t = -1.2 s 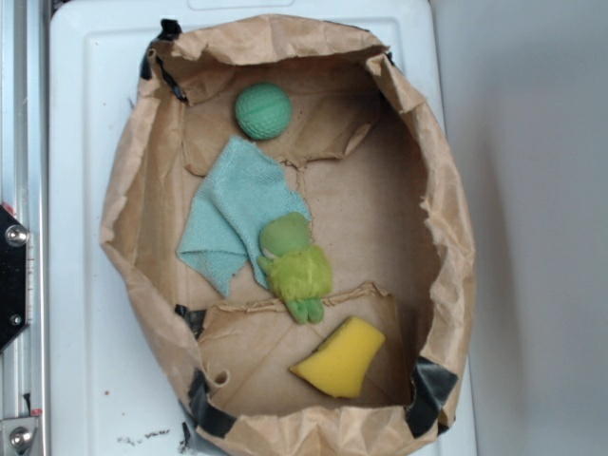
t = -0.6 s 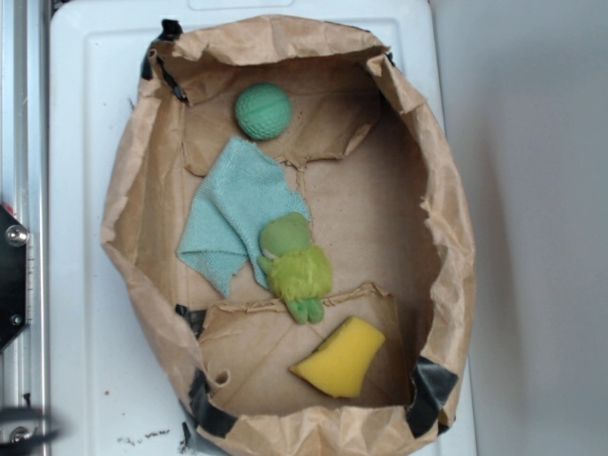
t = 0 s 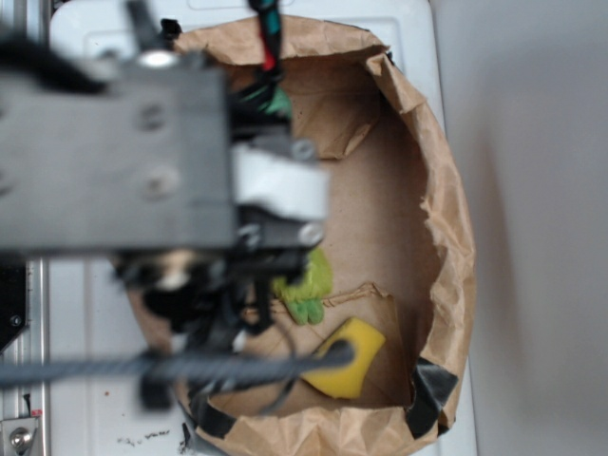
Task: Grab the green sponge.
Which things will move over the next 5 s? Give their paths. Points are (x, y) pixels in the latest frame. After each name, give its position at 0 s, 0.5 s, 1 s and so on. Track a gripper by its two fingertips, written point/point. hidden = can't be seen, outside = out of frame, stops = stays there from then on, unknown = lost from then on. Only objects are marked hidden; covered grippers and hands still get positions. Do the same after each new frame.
yellow sponge: (342, 358) (342, 358) (342, 358) (342, 358) (342, 358) (342, 358) (342, 358) hidden hidden (313, 337) (274, 264)
black robot gripper: (207, 333)/(217, 220) (260, 300)/(267, 196) (312, 340)/(310, 242) (334, 368)/(332, 274) (357, 396)/(353, 306) (362, 402)/(353, 317) (361, 395)/(351, 323) (357, 383)/(349, 333) (358, 389)/(351, 343) (325, 366)/(320, 311) (283, 299)/(282, 233)

